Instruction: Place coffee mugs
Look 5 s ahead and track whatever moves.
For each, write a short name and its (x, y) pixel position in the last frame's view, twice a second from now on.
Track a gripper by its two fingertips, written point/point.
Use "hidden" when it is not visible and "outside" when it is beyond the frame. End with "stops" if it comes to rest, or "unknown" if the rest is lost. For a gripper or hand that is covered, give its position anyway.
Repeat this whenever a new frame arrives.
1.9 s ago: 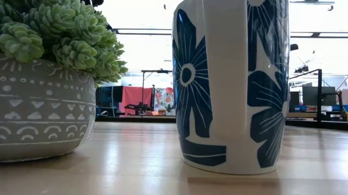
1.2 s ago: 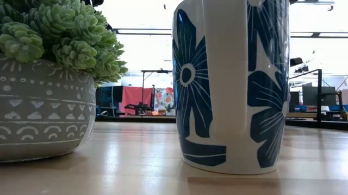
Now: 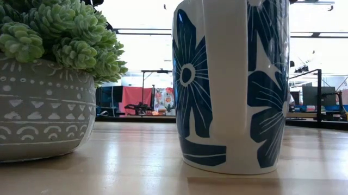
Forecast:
left gripper: outside outside outside outside outside (141, 3)/(139, 1) (167, 10)/(166, 5) (194, 27)/(198, 10) (207, 38)/(218, 9) (211, 45)/(220, 21) (215, 39)/(218, 29)
right gripper: outside outside outside outside outside (275, 15)/(277, 14) (282, 15)/(285, 16) (283, 18)/(285, 19) (284, 21)/(286, 22) stops

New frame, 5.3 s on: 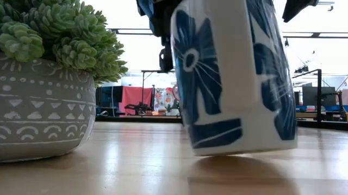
white mug with large blue flowers: (233, 68) (226, 22) (238, 68) (255, 82) (262, 90) (259, 91) (258, 96) (261, 101) (268, 100) (269, 101) (271, 102)
left gripper: (216, 33)/(218, 28) (219, 4)/(221, 1) (231, 51)/(233, 48) (246, 66)/(249, 63) (253, 75)/(255, 72) (250, 77)/(253, 74) (248, 82)/(251, 79) (250, 86)/(255, 82) (252, 82)/(263, 75) (251, 56)/(261, 46) (241, 30)/(248, 18)
right gripper: (283, 21)/(286, 22) (287, 23)/(289, 24) (287, 17)/(291, 19) (287, 17)/(291, 19) (283, 14)/(287, 18) (280, 10)/(285, 14) (280, 9)/(284, 14) (281, 9)/(285, 14) (282, 10)/(286, 14) stops

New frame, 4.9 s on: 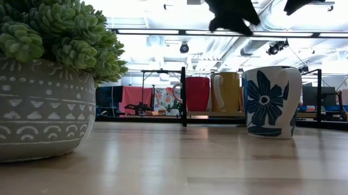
left gripper: (251, 35)/(259, 24) (206, 36)/(210, 28) (180, 42)/(183, 37) (174, 39)/(178, 33) (175, 38)/(178, 29) (176, 36)/(179, 25) (175, 36)/(177, 25) (174, 36)/(176, 24) (171, 34)/(171, 21) (163, 27)/(162, 14) (154, 21)/(152, 7)
right gripper: (284, 10)/(288, 15) (284, 10)/(288, 15) (283, 11)/(287, 15) (280, 13)/(283, 18) (275, 17)/(279, 22) (271, 21)/(275, 26) (269, 40)/(272, 45) (267, 59)/(270, 63) (267, 73)/(270, 76) (270, 79)/(274, 82) (273, 84)/(277, 88)

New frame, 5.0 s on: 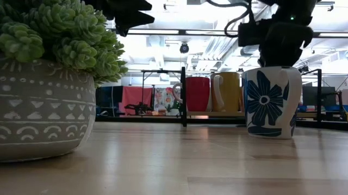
white mug with large blue flowers: (271, 102) (271, 102) (272, 102) (289, 60) (297, 41) (297, 46) (294, 57) (292, 67) (291, 78) (290, 88) (289, 92)
left gripper: (154, 21)/(152, 7) (154, 21)/(152, 8) (154, 22)/(152, 9) (153, 25)/(150, 13) stops
right gripper: (273, 84)/(277, 88) (275, 85)/(278, 87) (278, 86)/(279, 87) (295, 48)/(296, 50) (305, 32)/(307, 34) (308, 39)/(309, 40) (303, 51)/(305, 52) (299, 61)/(301, 62) (298, 71)/(300, 72) (297, 81)/(299, 82) (297, 84)/(298, 86)

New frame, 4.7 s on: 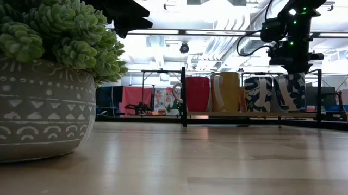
right gripper: (297, 84)/(299, 86) (296, 84)/(298, 86) (297, 85)/(298, 86) (297, 86)/(298, 87) (296, 88)/(298, 89) (296, 89)/(299, 90) (295, 89)/(300, 91) (286, 77)/(292, 77) (272, 58)/(276, 58) (270, 57)/(275, 59) (270, 62)/(277, 64)

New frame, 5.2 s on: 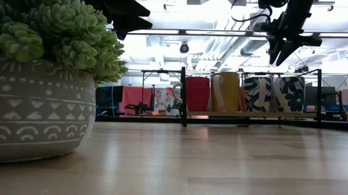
left gripper: (153, 26)/(151, 14) (153, 26)/(151, 14) (153, 26)/(151, 14) (153, 26)/(151, 14) (153, 26)/(151, 14) (153, 26)/(151, 14) (153, 26)/(150, 13) (153, 25)/(150, 13) (151, 22)/(149, 9) (142, 11)/(141, 7) (140, 8)/(140, 6)
right gripper: (271, 64)/(277, 66) (276, 68)/(283, 69) (279, 74)/(286, 74) (279, 77)/(286, 76) (278, 78)/(285, 77) (277, 82)/(284, 81) (276, 83)/(283, 82) (276, 84)/(281, 84) (264, 71)/(268, 71) (258, 23)/(260, 25) (263, 10)/(265, 12)

